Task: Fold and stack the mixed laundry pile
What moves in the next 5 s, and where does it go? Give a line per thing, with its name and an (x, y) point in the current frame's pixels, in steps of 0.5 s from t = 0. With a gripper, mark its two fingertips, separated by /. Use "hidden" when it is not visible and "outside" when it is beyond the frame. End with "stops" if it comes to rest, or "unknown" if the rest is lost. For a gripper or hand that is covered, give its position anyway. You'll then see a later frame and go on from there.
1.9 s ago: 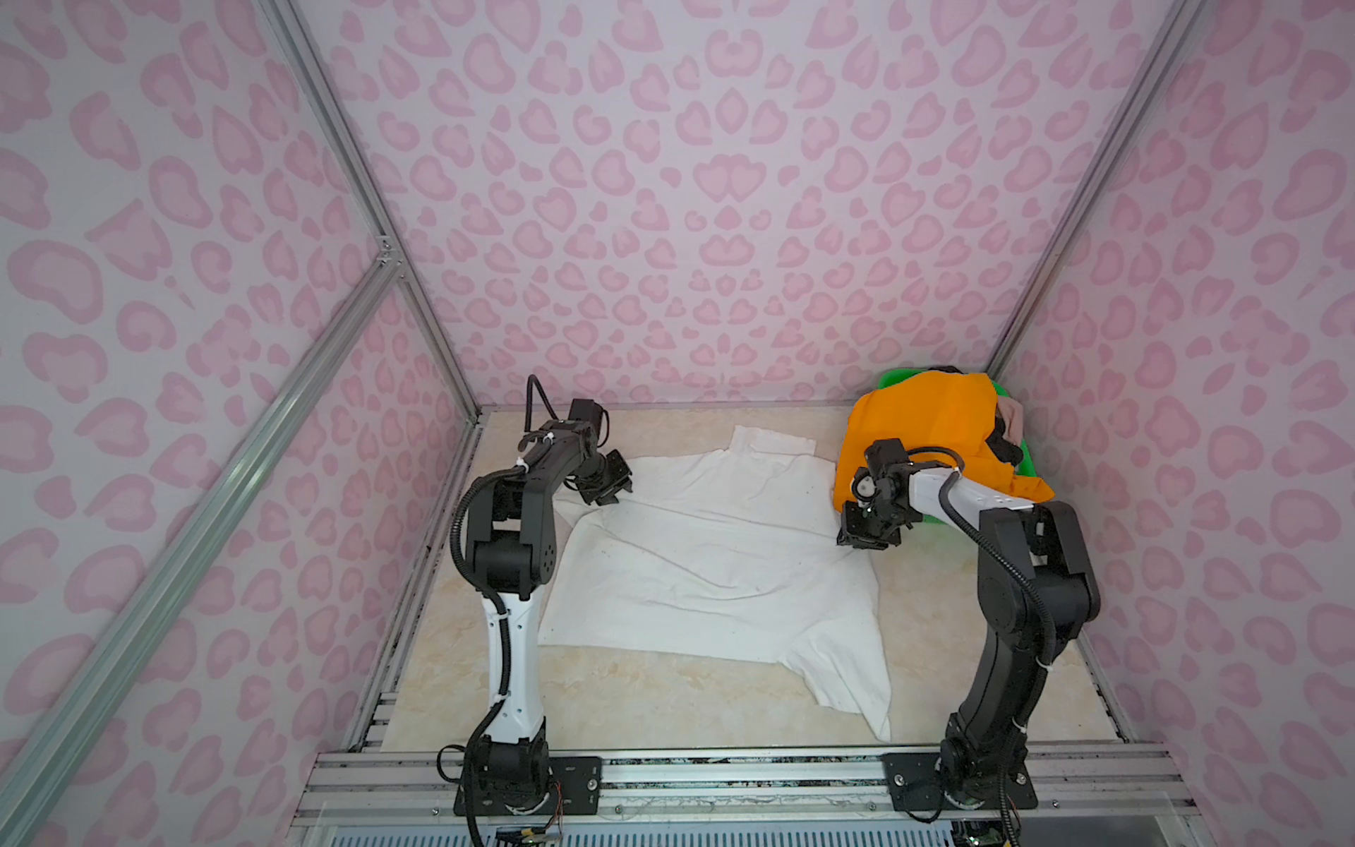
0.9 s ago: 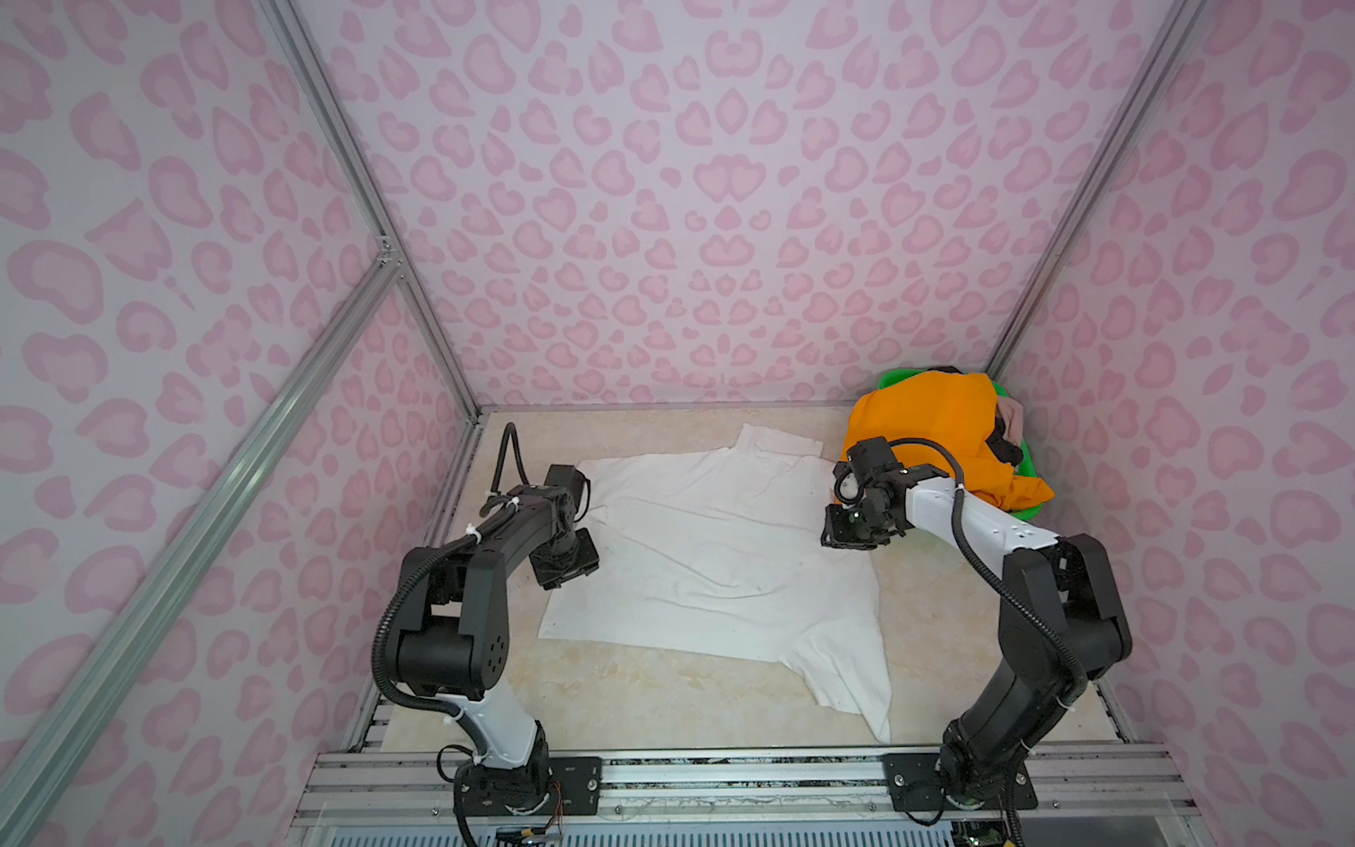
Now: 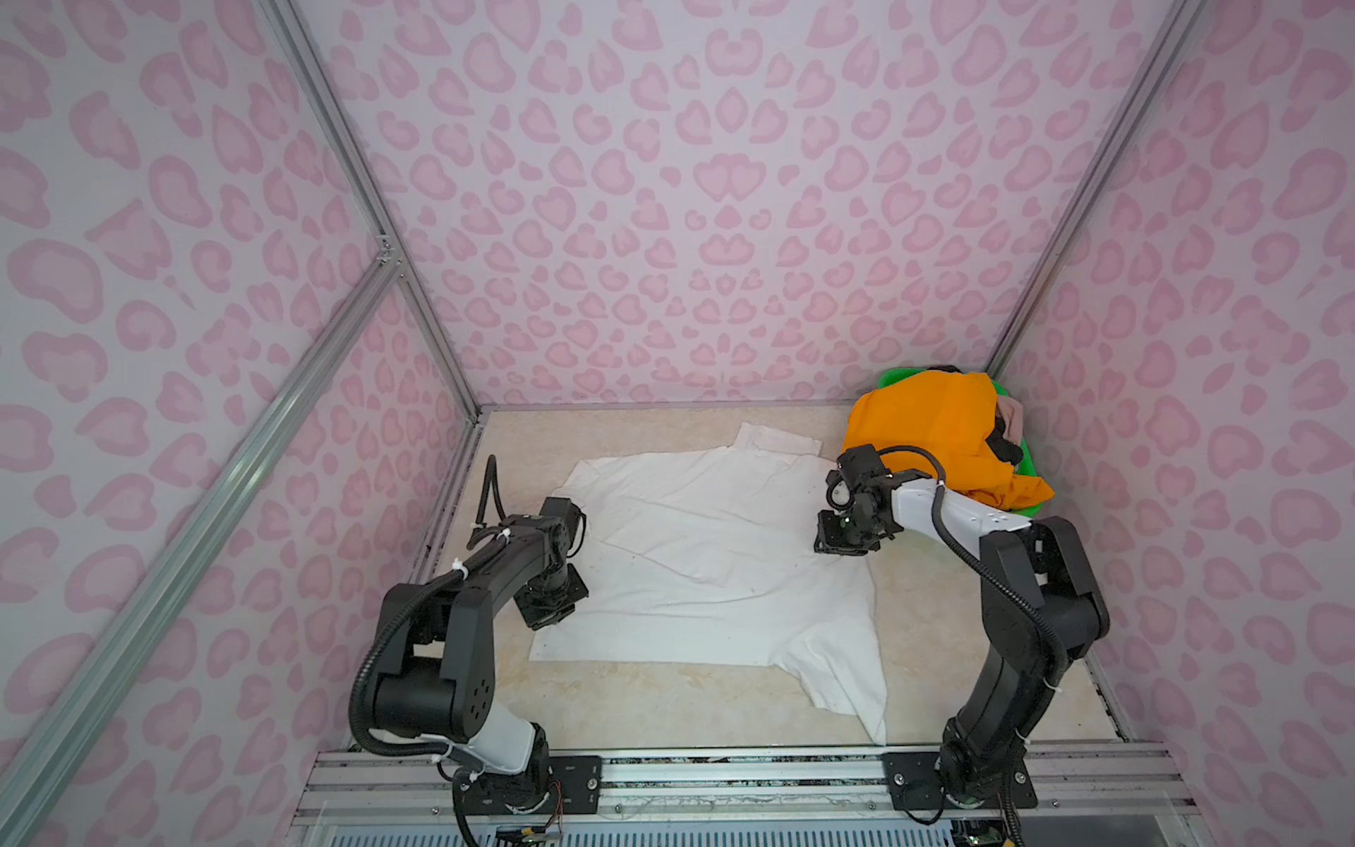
white t-shirt: (720, 567) (709, 576) (708, 576) (707, 576) (705, 576) (694, 574) stops
robot's left gripper: (554, 621)/(557, 620) (536, 654)/(542, 650) (550, 527)/(579, 515) (564, 480)/(591, 472) (576, 476)/(583, 474) (562, 478)/(563, 477) (556, 472)/(557, 471) (508, 473)/(529, 458) (515, 506)/(541, 495) (539, 549)/(564, 539) (567, 602)/(587, 592)
robot's right gripper: (816, 549)/(830, 550) (818, 548)/(832, 549) (811, 543)/(825, 543) (817, 562)/(832, 562) (814, 560)/(829, 560) (813, 562)/(828, 562) (813, 577)/(827, 578) (813, 579)/(827, 580) (810, 561)/(825, 561) (840, 566)/(863, 566) (834, 611)/(854, 614)

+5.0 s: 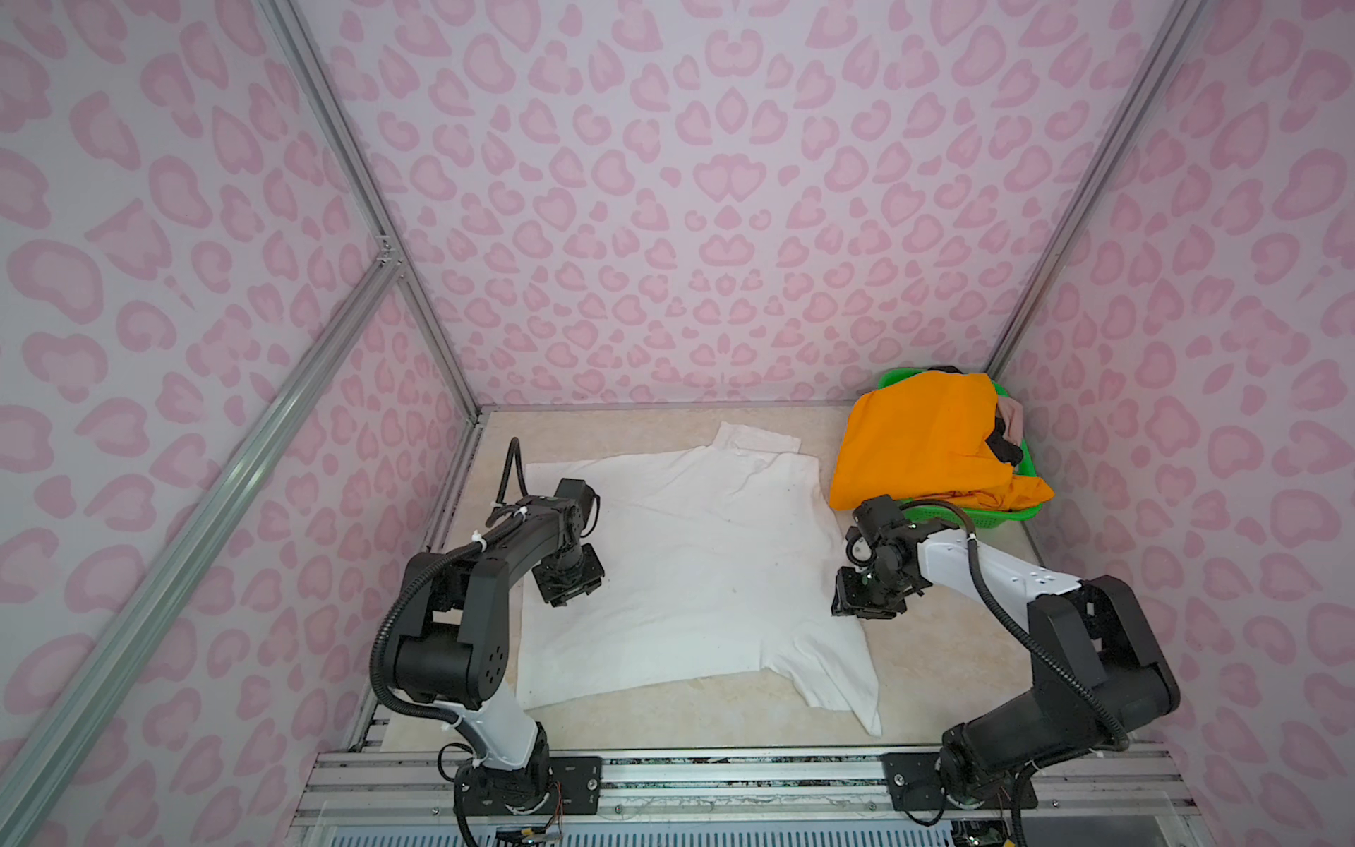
white t-shirt: (688, 572) (684, 564) (676, 559) (671, 555) (670, 549) stops
robot's left gripper: (567, 602)/(587, 592) (563, 594)/(580, 586) (551, 583)/(568, 576) (547, 581)/(564, 574) (547, 581)/(563, 573) (531, 559)/(557, 546) (524, 610)/(549, 594) (526, 633)/(548, 615) (519, 631)/(538, 614) (500, 624)/(521, 608) (497, 623)/(518, 608)
robot's right gripper: (834, 611)/(854, 614) (810, 557)/(813, 556) (812, 575)/(835, 571) (812, 558)/(831, 561) (823, 502)/(823, 502) (838, 526)/(862, 524) (840, 611)/(863, 613) (810, 644)/(823, 643) (824, 551)/(844, 555) (828, 550)/(843, 554) (819, 563)/(836, 568)

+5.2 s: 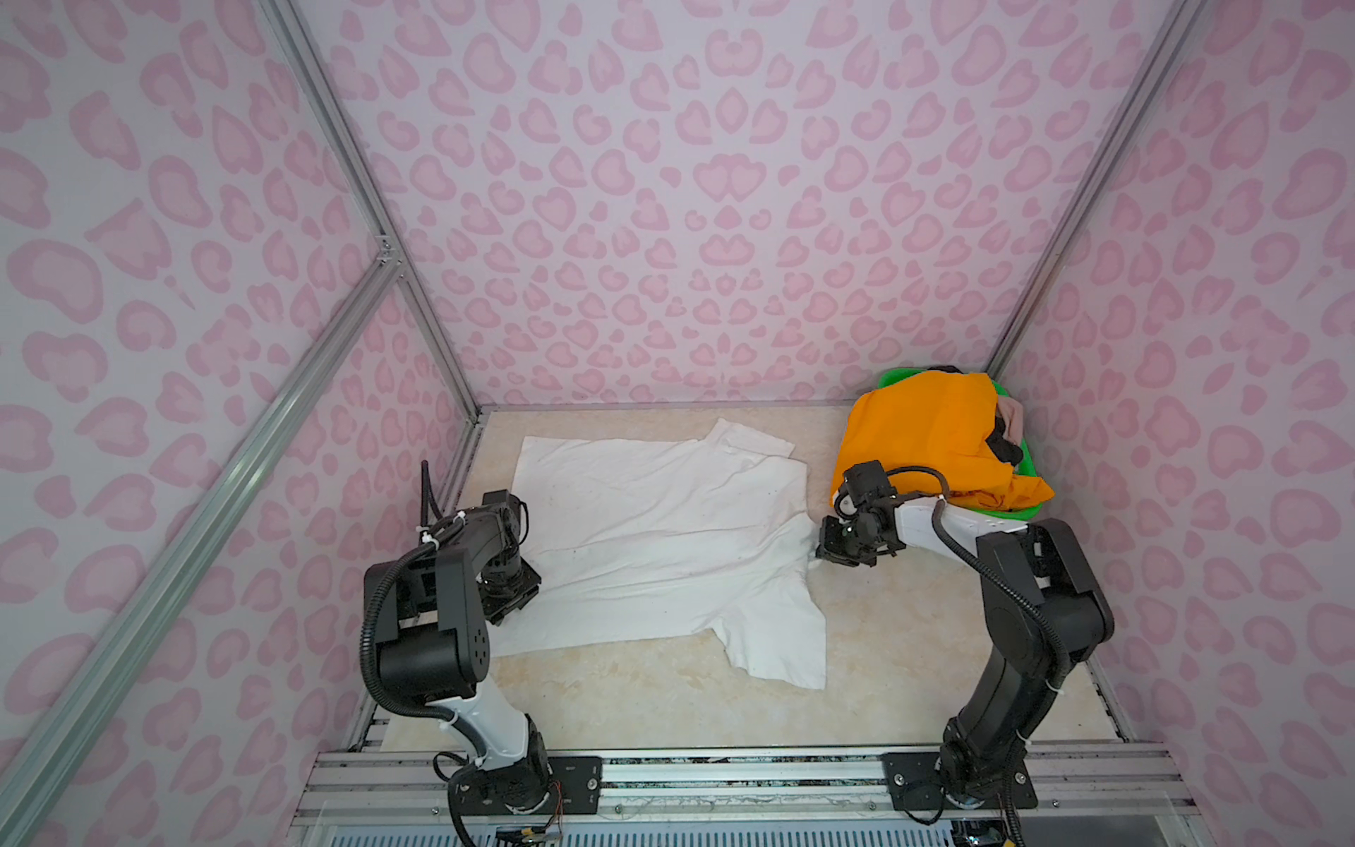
white t-shirt: (663, 544) (671, 551) (671, 551) (671, 551) (671, 551) (671, 551) (699, 545) (715, 541) stops
robot's left gripper: (497, 624)/(518, 609) (495, 619)/(516, 605) (497, 615)/(518, 601) (496, 609)/(517, 595) (496, 610)/(517, 596) (497, 610)/(517, 596) (498, 611)/(518, 597) (495, 606)/(521, 587) (506, 648)/(532, 627) stops
robot's right gripper: (818, 555)/(824, 556) (845, 597)/(852, 598) (820, 496)/(832, 498) (813, 479)/(824, 481) (800, 482)/(810, 484) (801, 493)/(801, 493) (834, 435)/(835, 435) (826, 463)/(855, 456) (855, 604)/(888, 602) (860, 671)/(890, 673) (844, 687)/(874, 689)

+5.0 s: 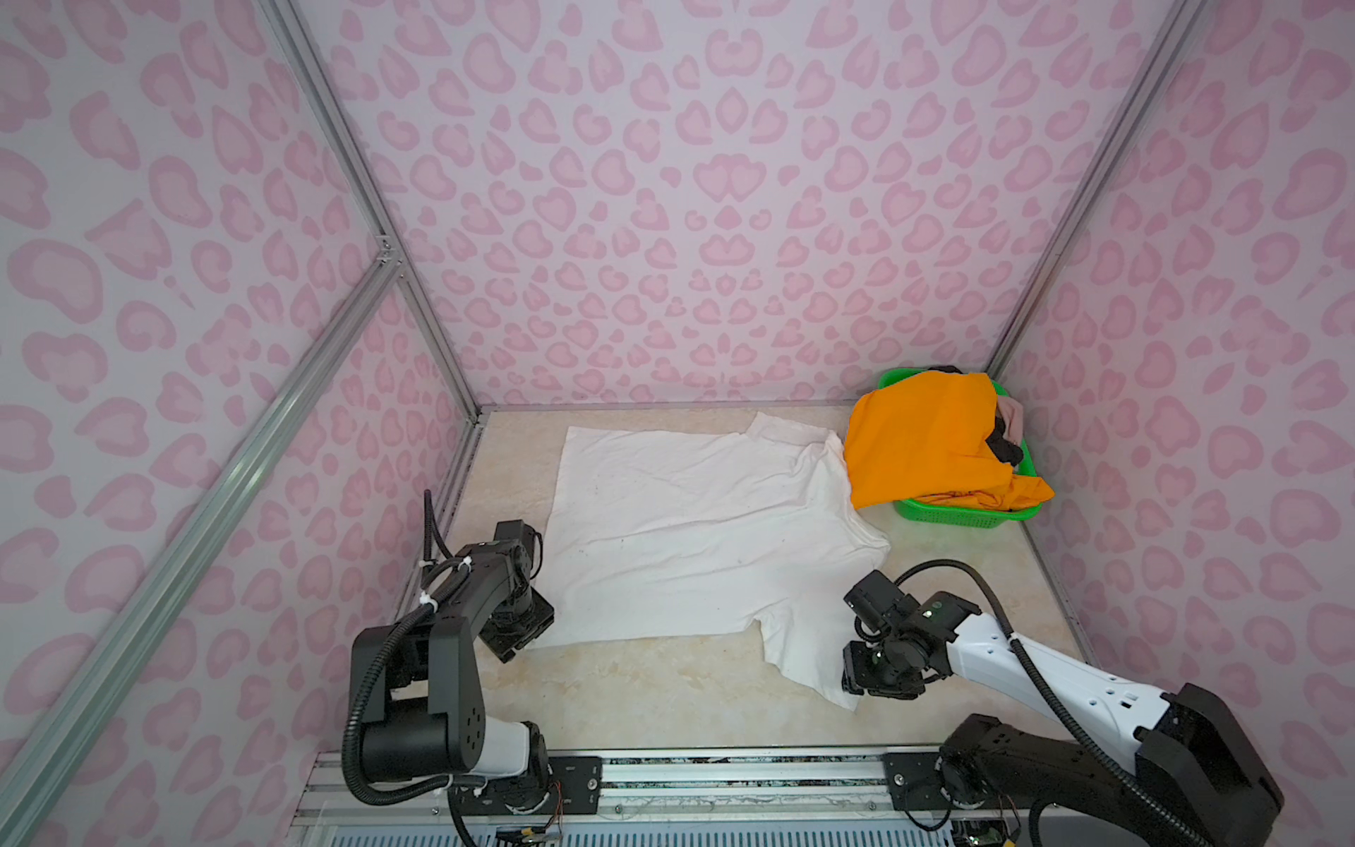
white t-shirt: (714, 540) (714, 540) (714, 540) (711, 542) (705, 547) (700, 541) (695, 528) stops
robot's left gripper: (509, 657)/(533, 637) (518, 658)/(536, 642) (530, 648)/(535, 643) (526, 631)/(527, 630) (511, 628)/(512, 627) (507, 634)/(508, 633) (517, 583)/(518, 582) (526, 561)/(527, 560) (491, 563)/(518, 540) (507, 635)/(534, 610) (519, 641)/(536, 625)
robot's right gripper: (844, 687)/(874, 689) (839, 705)/(865, 707) (837, 700)/(846, 700) (852, 656)/(852, 656) (874, 627)/(875, 627) (879, 568)/(880, 568) (825, 481)/(825, 481) (805, 469)/(805, 469) (802, 450)/(824, 447) (861, 549)/(888, 550) (869, 564)/(893, 568)

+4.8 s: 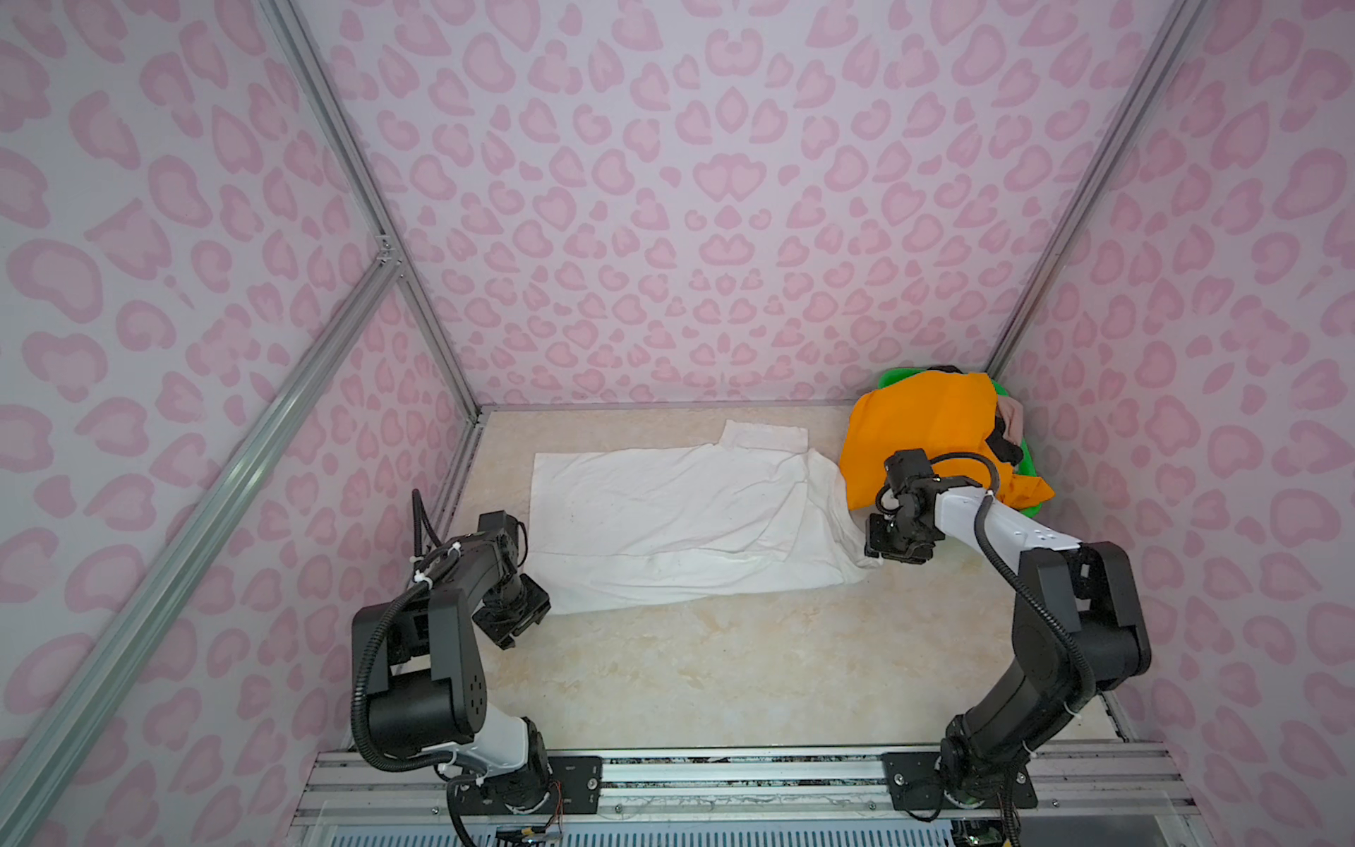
white t-shirt: (692, 523) (692, 523) (695, 525) (698, 532) (702, 558) stops
robot's left gripper: (513, 645)/(536, 623) (527, 632)/(533, 626) (510, 622)/(536, 595) (526, 621)/(528, 618) (511, 657)/(513, 654) stops
robot's right gripper: (866, 552)/(892, 556) (879, 567)/(887, 569) (887, 574)/(888, 574) (888, 581)/(889, 582) (895, 610)/(911, 612) (811, 593)/(830, 588) (782, 613)/(794, 611) (771, 579)/(771, 579) (744, 543)/(744, 543) (759, 538)/(775, 531) (880, 617)/(909, 620)

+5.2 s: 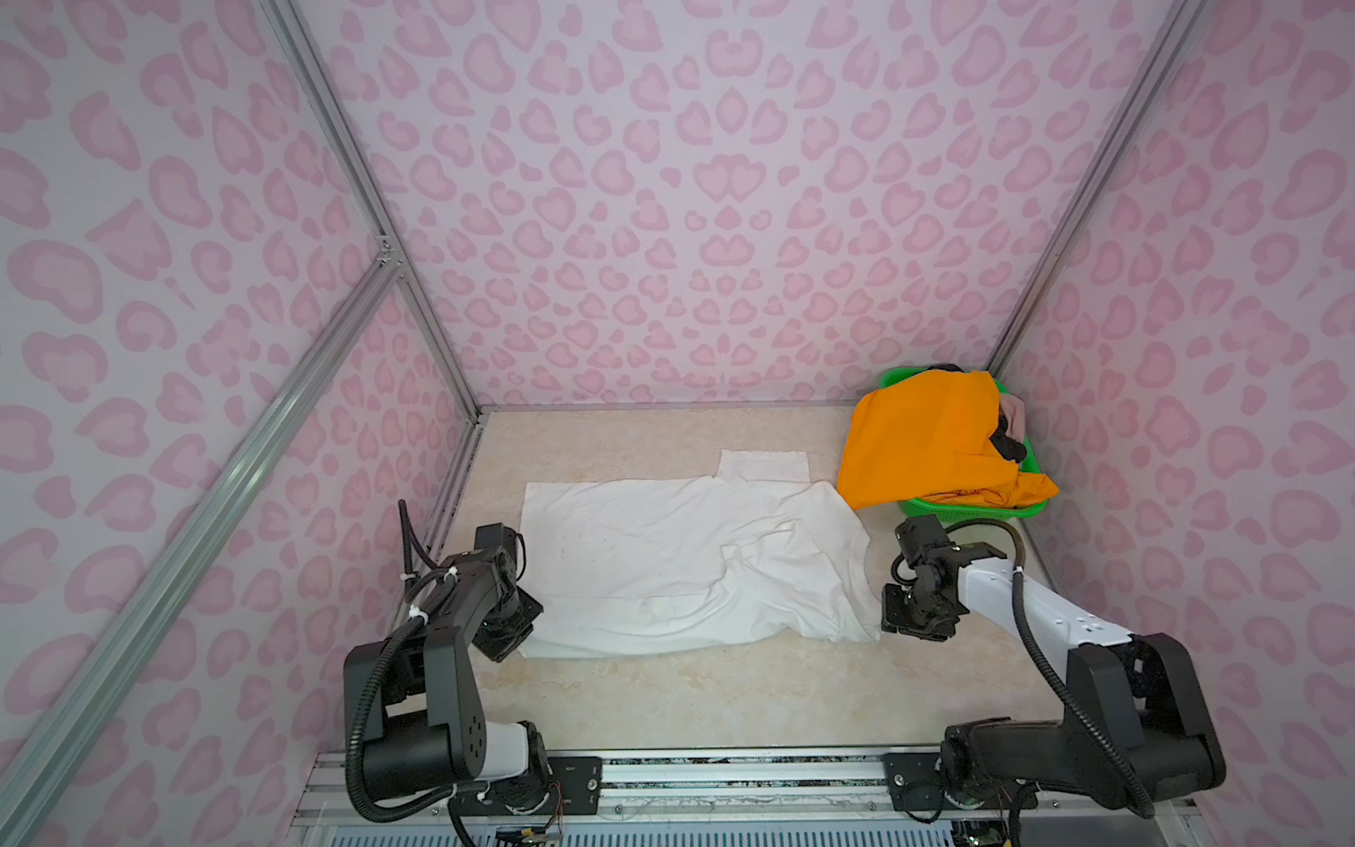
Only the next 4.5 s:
white t-shirt: (699, 559) (699, 559) (709, 563) (707, 565) (706, 567) (702, 581) (699, 601) stops
robot's left gripper: (513, 646)/(515, 644) (512, 643)/(514, 641) (513, 644)/(514, 642) (494, 638)/(517, 612) (553, 548)/(567, 536) (533, 592)/(545, 581) (517, 606)/(533, 591) (497, 549)/(525, 528) (506, 528)/(528, 512) (515, 528)/(535, 514)
robot's right gripper: (885, 626)/(912, 631) (880, 616)/(884, 617) (917, 623)/(917, 623) (915, 590)/(933, 596) (859, 546)/(869, 548) (856, 563)/(865, 564) (857, 577)/(871, 578) (816, 489)/(835, 488) (799, 485)/(817, 484) (799, 487)/(817, 485)

